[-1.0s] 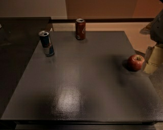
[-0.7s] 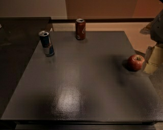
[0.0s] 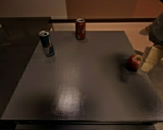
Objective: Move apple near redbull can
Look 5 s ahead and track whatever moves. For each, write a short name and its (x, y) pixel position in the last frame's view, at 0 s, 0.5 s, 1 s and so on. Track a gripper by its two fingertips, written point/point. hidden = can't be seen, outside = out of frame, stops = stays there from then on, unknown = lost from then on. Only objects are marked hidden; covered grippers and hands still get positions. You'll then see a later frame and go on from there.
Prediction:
red apple: (136, 63) (136, 63) (136, 63) (136, 63) (136, 63) (136, 63) (136, 63) (133, 65) (132, 63) (123, 58) (112, 54)
robot gripper: (140, 72)/(140, 33) (140, 73)/(141, 37) (139, 74)/(142, 41) (139, 75)/(143, 45) (140, 76)/(144, 48) (138, 77)/(141, 50) (135, 76)/(136, 54) (132, 72)/(131, 59) (130, 71)/(129, 58) (121, 66)/(121, 52) (110, 62)/(111, 48)

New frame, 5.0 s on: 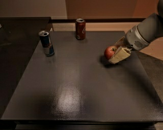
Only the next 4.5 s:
red apple: (112, 54) (98, 53) (88, 52) (80, 51) (73, 51) (68, 52) (65, 52) (63, 52) stops
robot gripper: (110, 62)/(111, 48) (96, 61)/(98, 48) (86, 61)/(89, 47) (78, 59)/(81, 46) (72, 59)/(75, 46) (67, 59)/(70, 47) (64, 59)/(67, 47) (62, 59)/(65, 47) (61, 59)/(64, 47) (63, 66)/(66, 39)

